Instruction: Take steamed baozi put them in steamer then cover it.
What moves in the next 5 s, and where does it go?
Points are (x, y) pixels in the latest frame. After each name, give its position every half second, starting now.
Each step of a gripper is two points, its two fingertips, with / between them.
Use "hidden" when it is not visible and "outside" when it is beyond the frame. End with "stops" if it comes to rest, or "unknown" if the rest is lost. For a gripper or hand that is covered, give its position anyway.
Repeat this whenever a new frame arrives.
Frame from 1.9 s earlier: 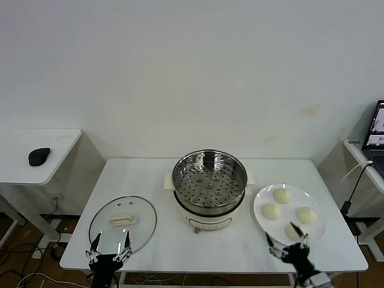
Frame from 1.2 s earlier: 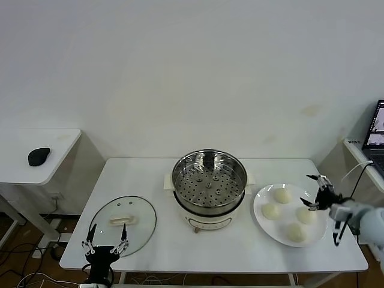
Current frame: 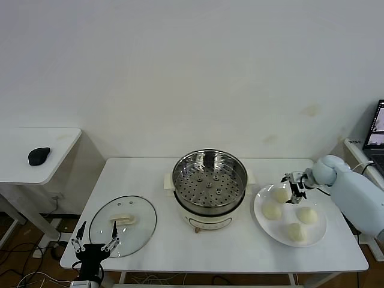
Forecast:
white baozi: (283, 196) (281, 194) (281, 192) (287, 173) (248, 147) (217, 156) (209, 165) (208, 167) stops
robot's left gripper: (86, 223)/(116, 223) (87, 223)/(116, 223) (85, 222)/(114, 222) (86, 221)/(115, 221) (81, 218)/(111, 218) (77, 218)/(107, 217) (75, 219)/(105, 217) (73, 218)/(104, 217) (74, 215)/(105, 214) (72, 215)/(103, 214) (69, 217)/(101, 216)
robot's right gripper: (283, 186)/(287, 205) (282, 188)/(286, 205) (283, 186)/(287, 199) (281, 159)/(285, 174) (235, 137)/(242, 152) (207, 157)/(219, 167) (203, 165)/(217, 172) (201, 153)/(220, 164) (248, 152)/(260, 172) (287, 184)/(295, 208) (288, 200)/(294, 222)

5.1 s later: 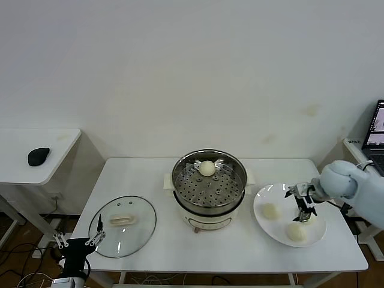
white baozi: (271, 211) (271, 211) (272, 210) (278, 202) (272, 178) (235, 164) (201, 170) (189, 179) stops
robot's left gripper: (69, 217)/(100, 216) (68, 218)/(99, 216) (68, 218)/(99, 216) (69, 216)/(100, 215) (72, 212)/(103, 211) (71, 209)/(102, 208) (68, 209)/(100, 207) (66, 209)/(98, 207) (69, 208)/(101, 206) (73, 209)/(104, 208) (73, 212)/(104, 210)
robot's right gripper: (286, 201)/(293, 222) (275, 202)/(280, 222) (272, 206)/(276, 222) (278, 201)/(281, 215) (274, 166)/(276, 181) (230, 155)/(232, 170) (199, 169)/(202, 183) (190, 173)/(192, 188) (196, 164)/(199, 184) (246, 163)/(253, 184) (287, 189)/(295, 211)

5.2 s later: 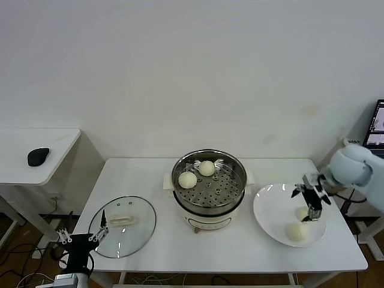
white baozi: (296, 232) (296, 232) (297, 232) (297, 224) (289, 209) (255, 190) (220, 172) (209, 188) (207, 196) stops
robot's right gripper: (296, 202)/(305, 225) (300, 217)/(309, 240) (297, 223)/(304, 244) (296, 224)/(301, 240) (293, 196)/(297, 211) (257, 153)/(261, 168) (215, 168)/(226, 181) (203, 186)/(217, 196) (199, 194)/(219, 203) (213, 172)/(233, 186) (266, 163)/(277, 185)

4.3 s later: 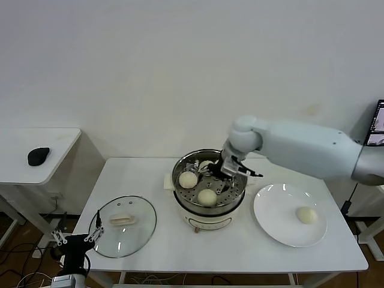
white baozi: (307, 215) (307, 215) (307, 215) (307, 215) (307, 215) (306, 214) (291, 201) (267, 180) (243, 159) (236, 167) (228, 174)
robot's left gripper: (66, 214)/(98, 212) (67, 213)/(99, 211) (73, 215)/(104, 214) (72, 217)/(103, 216) (71, 217)/(103, 216) (72, 217)/(103, 216) (72, 217)/(103, 215) (76, 213)/(107, 212) stops
robot's right gripper: (202, 183)/(224, 194) (242, 160)/(257, 180) (291, 176)/(299, 198) (310, 193)/(316, 215) (307, 204)/(314, 224) (306, 208)/(310, 224) (308, 203)/(312, 216) (291, 170)/(294, 184) (245, 154)/(248, 168) (227, 165)/(229, 179) (224, 174)/(226, 188)

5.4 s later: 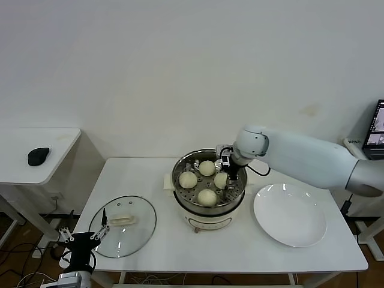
glass lid with cream handle: (122, 226) (122, 226) (122, 226) (122, 226) (122, 226) (122, 226) (122, 226) (122, 226) (121, 225) (112, 220) (104, 205)
robot's left gripper: (74, 212)/(105, 210) (75, 211)/(106, 210) (80, 213)/(110, 211) (80, 214)/(111, 213) (89, 219)/(109, 229) (108, 219)/(116, 232) (114, 209)/(119, 222) (118, 201)/(122, 214) (120, 203)/(122, 210) (117, 205)/(117, 206) (101, 188)/(102, 190)
robot's right gripper: (225, 172)/(227, 191) (230, 162)/(230, 184) (240, 149)/(229, 171) (269, 167)/(248, 180) (331, 200)/(303, 203) (364, 221)/(332, 219) (369, 231)/(337, 228) (368, 235)/(336, 232) (363, 236)/(332, 233) (359, 235)/(328, 233) (351, 233)/(321, 233)

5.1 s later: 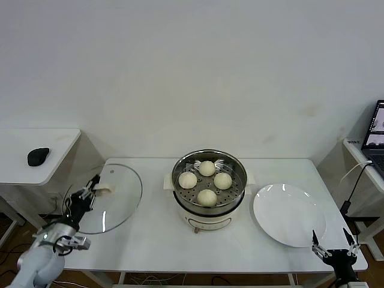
glass lid with cream handle: (102, 199) (134, 180) (170, 171) (189, 173) (208, 176) stops
robot's left gripper: (99, 181)/(100, 182) (124, 158)/(125, 159) (164, 148)/(164, 149) (193, 146)/(193, 148) (207, 151)/(207, 153) (209, 153)/(209, 155) (209, 155)/(209, 157) (208, 149)/(208, 161) (193, 157)/(200, 177) (136, 188)/(161, 202) (100, 221)/(128, 224)
robot's right gripper: (349, 233)/(319, 233) (333, 234)/(305, 235) (318, 233)/(291, 235) (314, 234)/(288, 237) (312, 235)/(287, 238) (311, 236)/(285, 239) (309, 236)/(284, 239) (307, 236)/(282, 240) (306, 237)/(281, 241) (303, 235)/(278, 239) (292, 233)/(268, 238)

